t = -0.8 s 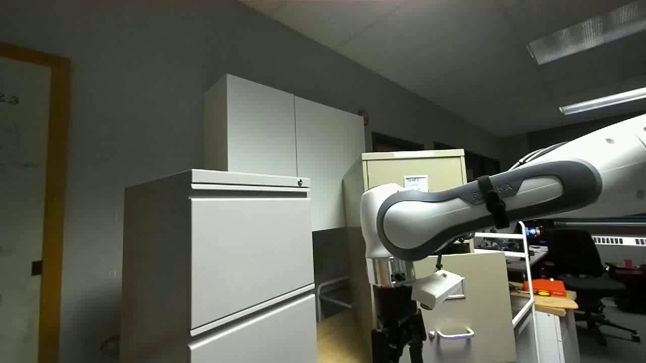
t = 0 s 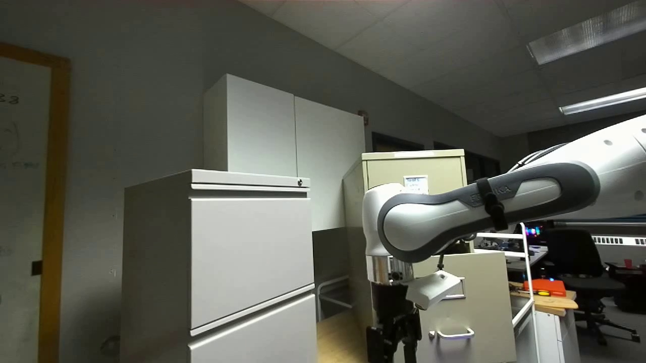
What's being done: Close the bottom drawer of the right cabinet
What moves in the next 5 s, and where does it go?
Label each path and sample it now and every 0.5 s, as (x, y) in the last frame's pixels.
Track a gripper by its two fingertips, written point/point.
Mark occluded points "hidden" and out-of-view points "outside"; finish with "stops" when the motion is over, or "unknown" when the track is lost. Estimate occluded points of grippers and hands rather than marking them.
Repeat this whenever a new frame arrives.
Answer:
beige filing cabinet drawer: (442, 309) (442, 309) (442, 309) (441, 308) (435, 302) (431, 299) (429, 296) stops
gripper: outside (402, 354)/(391, 357) (414, 341)/(414, 341) (409, 315)/(409, 314) (401, 309)/(400, 308) (396, 303)/(395, 303) (412, 310)/(412, 310) (425, 313)/(424, 313) (419, 309)/(419, 309) (398, 334)/(398, 334) (387, 343)/(387, 343)

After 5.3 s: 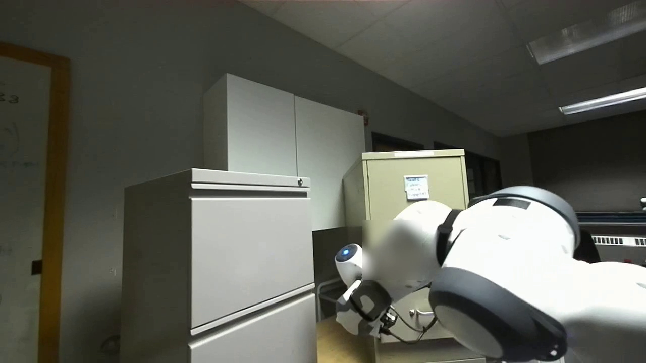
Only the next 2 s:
gripper: (385, 331)/(385, 331) (391, 305)/(391, 305) (394, 287)/(394, 287) (391, 291)/(391, 291) (388, 300)/(388, 300)

